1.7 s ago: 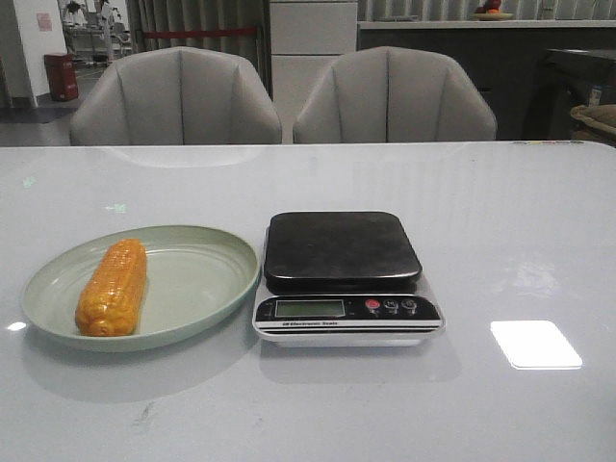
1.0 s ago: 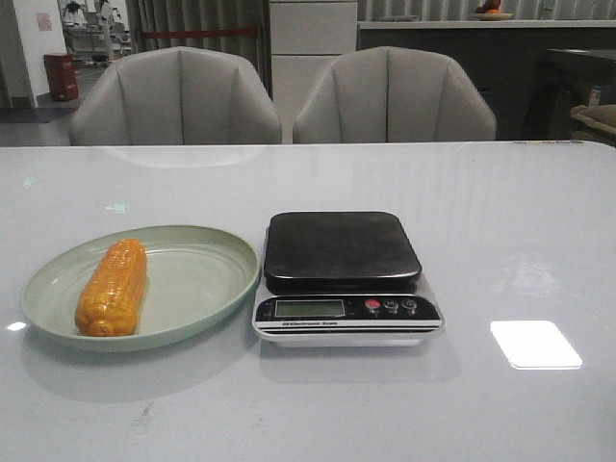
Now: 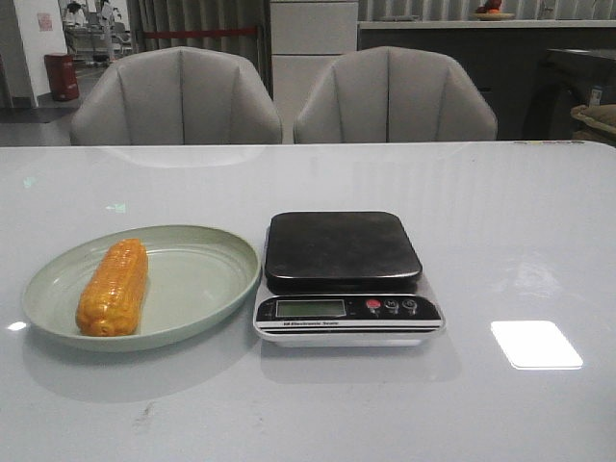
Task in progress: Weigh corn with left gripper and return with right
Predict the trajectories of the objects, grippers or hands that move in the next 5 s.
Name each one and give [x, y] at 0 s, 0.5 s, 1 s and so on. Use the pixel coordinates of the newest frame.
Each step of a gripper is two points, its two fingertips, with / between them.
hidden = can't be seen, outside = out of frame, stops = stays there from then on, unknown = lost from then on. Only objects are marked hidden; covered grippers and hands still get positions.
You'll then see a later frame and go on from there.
orange corn cob: [114, 288] [114, 288] [114, 288] [114, 288] [114, 288] [114, 288] [158, 251] [289, 200] [334, 234] stops
robot's left gripper: outside outside outside outside [19, 197]/[91, 199] [87, 291]/[155, 293] [149, 258]/[181, 258] [303, 223]/[337, 222] [330, 263]/[387, 259] [318, 176]/[377, 168] [145, 47]/[210, 34]

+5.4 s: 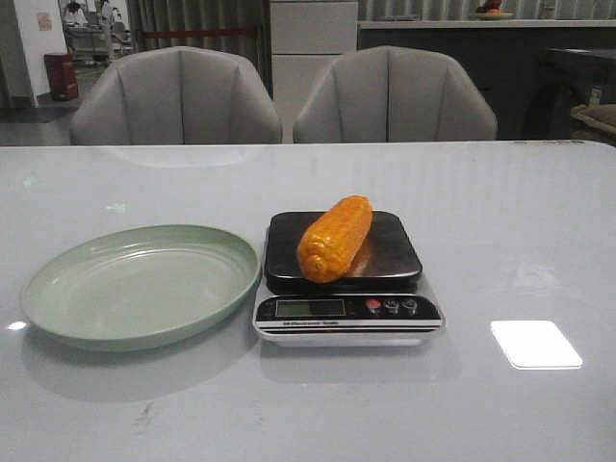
orange corn cob: [335, 239] [335, 239] [335, 239] [335, 239] [335, 239] [335, 239] [335, 239] [330, 232] [324, 226] [241, 243] [142, 270]
robot's right gripper: outside outside outside outside outside [546, 117]/outside [312, 143]/[389, 159] [294, 224]/[368, 238] [303, 278]/[357, 287] [193, 229]/[249, 239] [91, 295]/[154, 303]

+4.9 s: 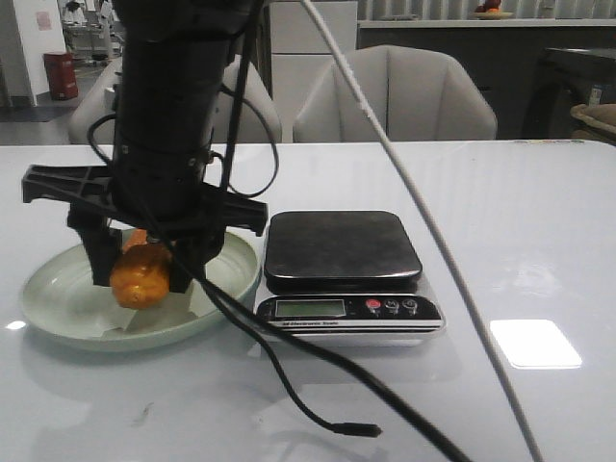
orange corn cob: [143, 268] [137, 277] [131, 287] stops
robot's right gripper: [109, 292]/[169, 299] [120, 285]/[187, 292] [190, 176]/[259, 167] [382, 91]/[450, 90] [587, 49]/outside outside outside stops

